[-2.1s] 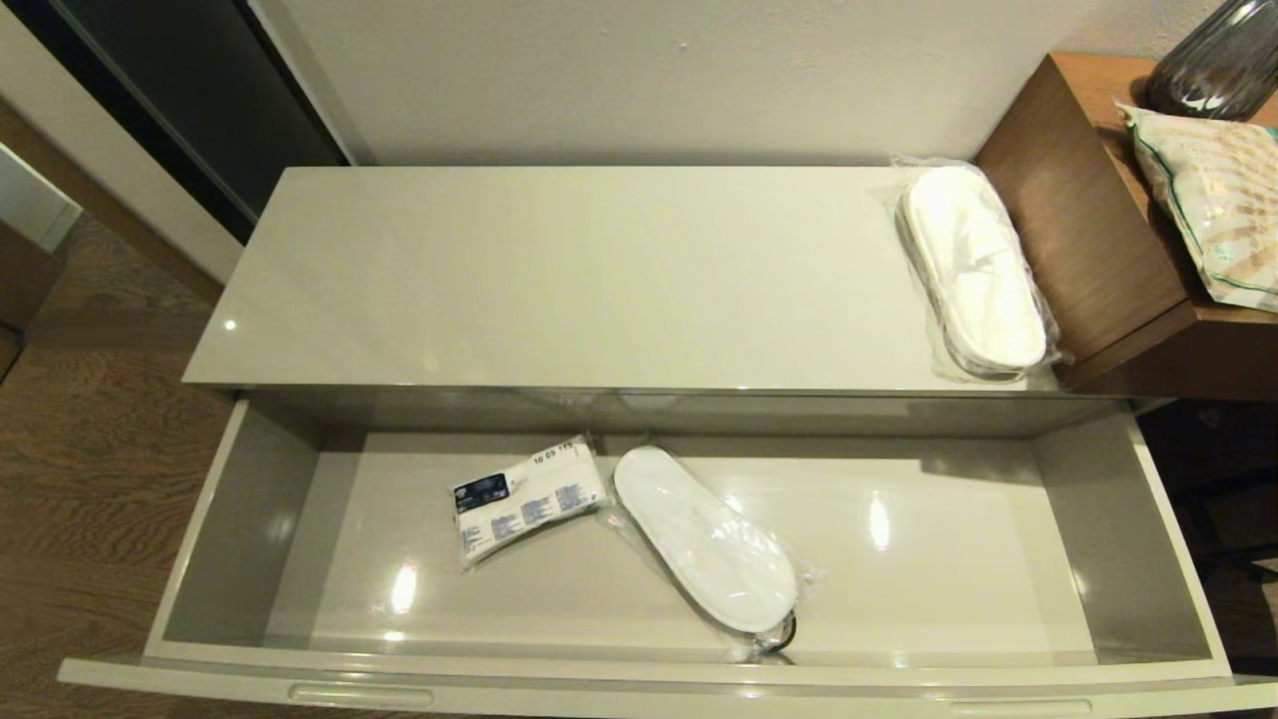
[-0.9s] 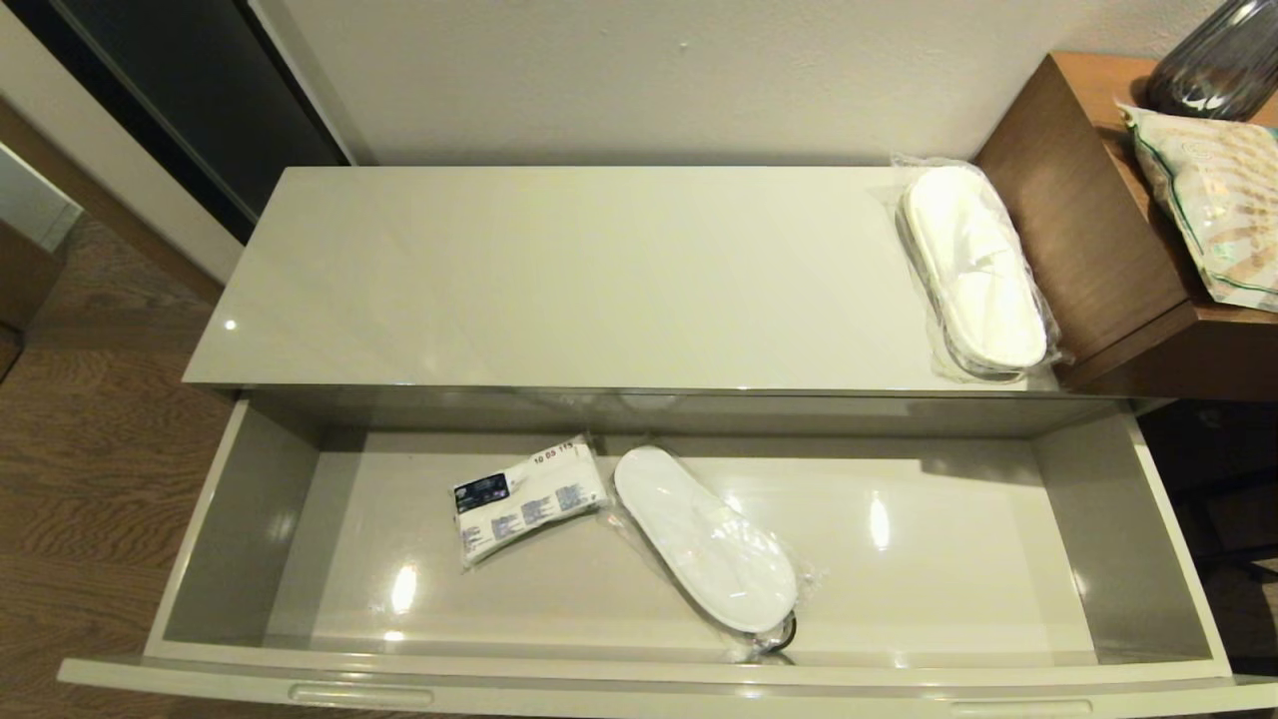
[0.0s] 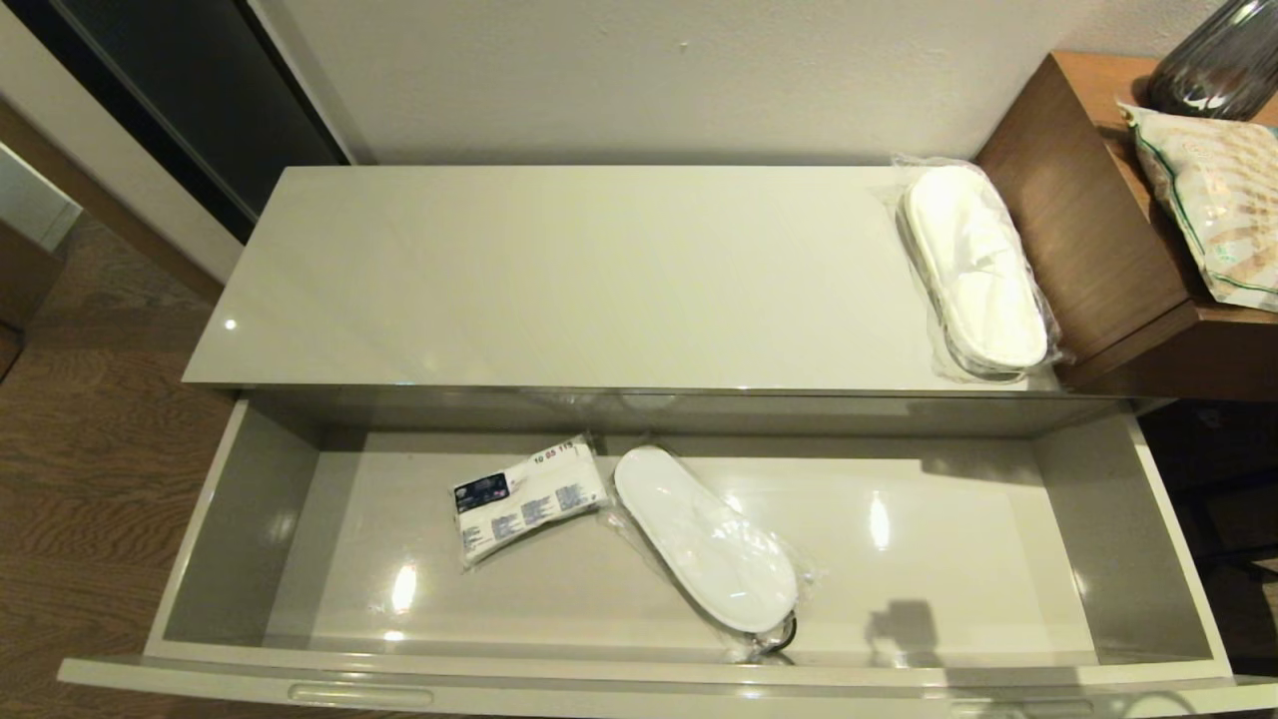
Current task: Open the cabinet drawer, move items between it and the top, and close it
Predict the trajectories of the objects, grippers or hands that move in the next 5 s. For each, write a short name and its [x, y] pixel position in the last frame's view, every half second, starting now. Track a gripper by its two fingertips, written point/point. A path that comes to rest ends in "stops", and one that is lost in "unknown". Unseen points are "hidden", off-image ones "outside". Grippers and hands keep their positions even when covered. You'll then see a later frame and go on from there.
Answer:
plastic-wrapped white slippers: [974, 270] [974, 270] [974, 270] [974, 270] [974, 266] [978, 266] [987, 267] [1023, 275] [1046, 328] [1064, 439] [1047, 550]
robot's right gripper: outside [1066, 378]/[1113, 379] [1040, 334]/[1135, 335] [989, 304]/[1090, 307] [961, 299]/[1056, 302] [960, 324]/[1035, 326] [985, 327]/[1042, 329] [1043, 344]/[1056, 345] [1071, 344]/[1084, 345] [1111, 482]/[1124, 478] [1158, 651]/[1168, 642]

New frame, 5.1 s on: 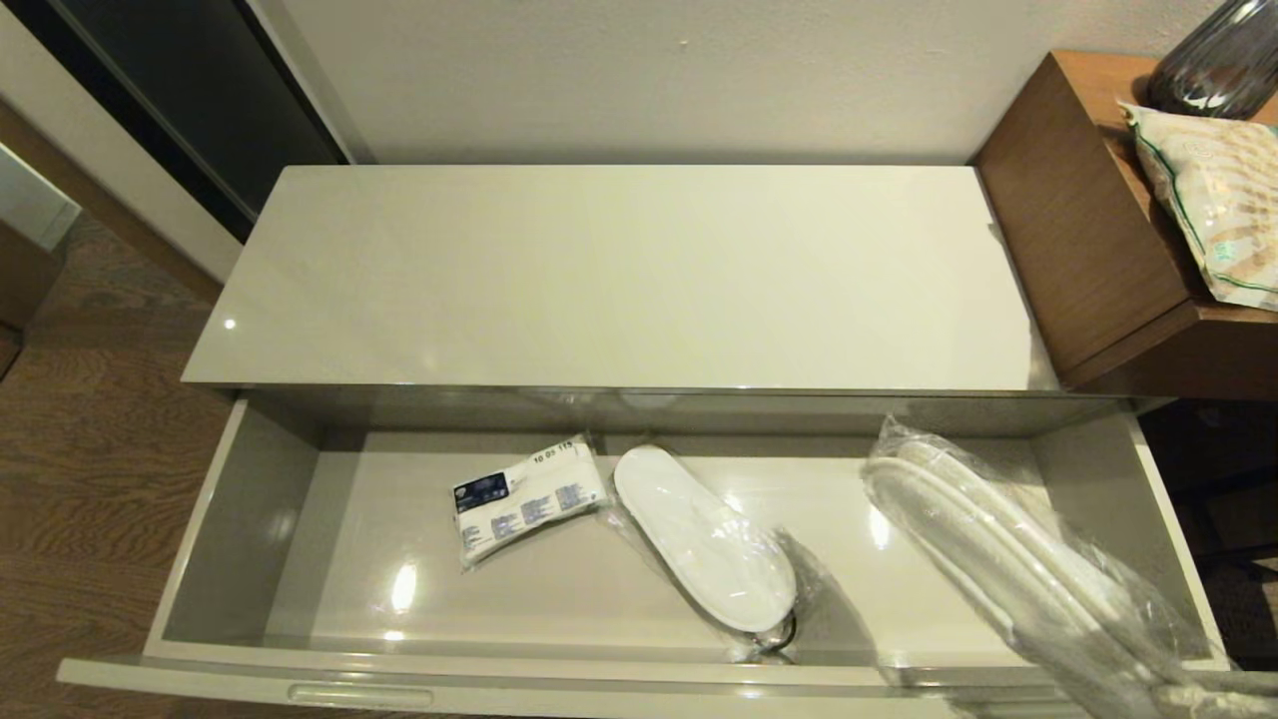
plastic-wrapped white slippers: [1034, 579] [966, 586] [923, 571] [905, 543] [919, 514] stops
robot's right gripper: [1153, 700]/[1161, 690] [1033, 652]/[1040, 646] [944, 572]/[951, 570] [963, 518]/[970, 518] [958, 495]/[1010, 488] [1025, 465]/[1101, 457] outside outside outside outside outside

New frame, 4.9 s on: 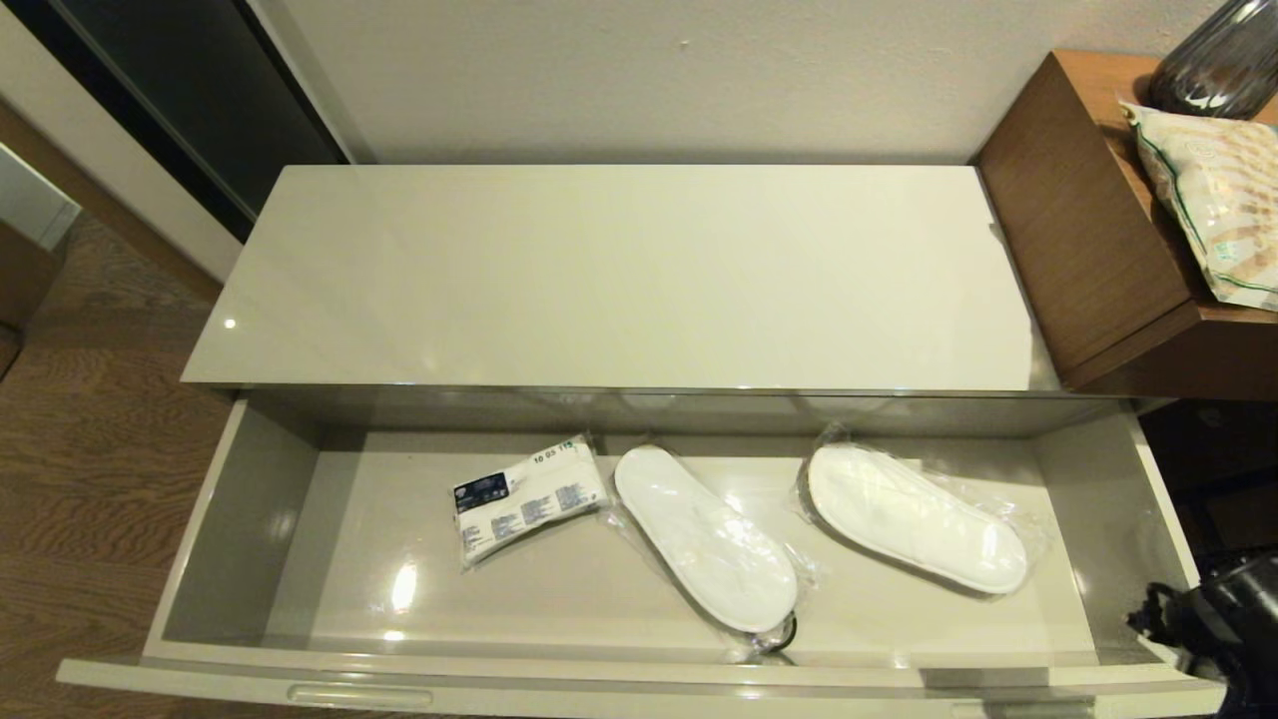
plastic-wrapped white slippers: [919, 517] [919, 517] [919, 517] [917, 514] [904, 456] [899, 431] [899, 431] [899, 431] [899, 431] hidden hidden
glossy cabinet drawer: [683, 551] [683, 551] [683, 551] [683, 548] [683, 495] [683, 471] [683, 471] [683, 471] [683, 471] [683, 435] [683, 423]
robot's right gripper: outside outside outside outside [1000, 648]/[1003, 650] [1010, 520]/[1013, 522] [1067, 482]/[1070, 484] [1055, 579]/[1058, 581] [998, 598]/[1002, 599] [962, 505]/[965, 506] [971, 462]/[974, 464]

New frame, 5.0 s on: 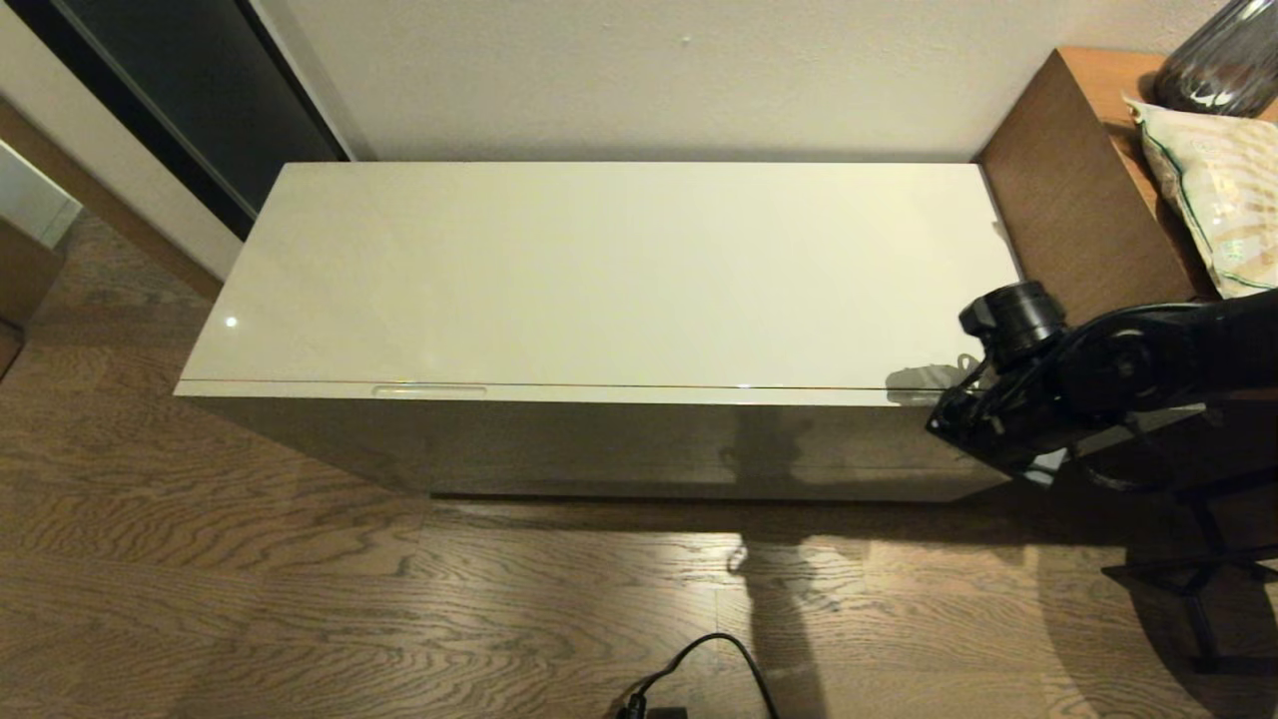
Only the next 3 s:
robot's right gripper: [971, 462]/[974, 464] [1135, 534]/[1139, 536] outside outside outside outside outside

